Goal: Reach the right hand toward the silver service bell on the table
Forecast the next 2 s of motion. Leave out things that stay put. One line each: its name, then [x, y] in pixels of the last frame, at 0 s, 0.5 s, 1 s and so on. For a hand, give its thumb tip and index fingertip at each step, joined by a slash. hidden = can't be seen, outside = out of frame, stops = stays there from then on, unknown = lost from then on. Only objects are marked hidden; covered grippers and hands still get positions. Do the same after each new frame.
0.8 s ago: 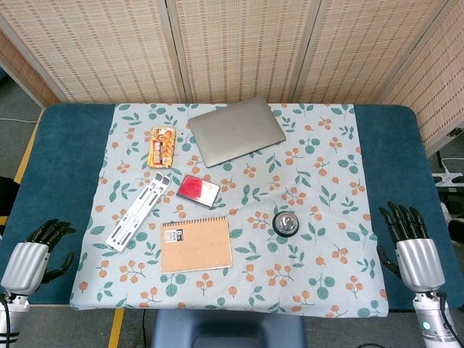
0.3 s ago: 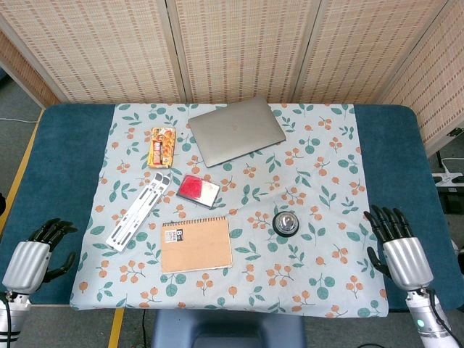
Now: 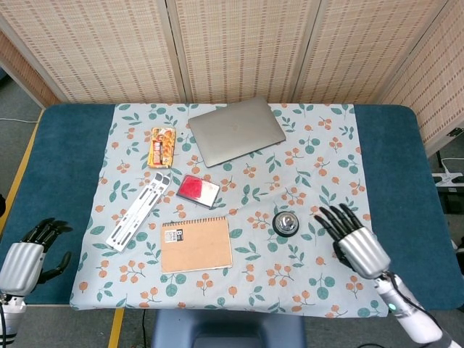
right robot hand: [335, 243]/[315, 216] [277, 231]/[265, 213] [303, 230]/[289, 211] [328, 229]/[314, 209] [349, 228]/[334, 207]

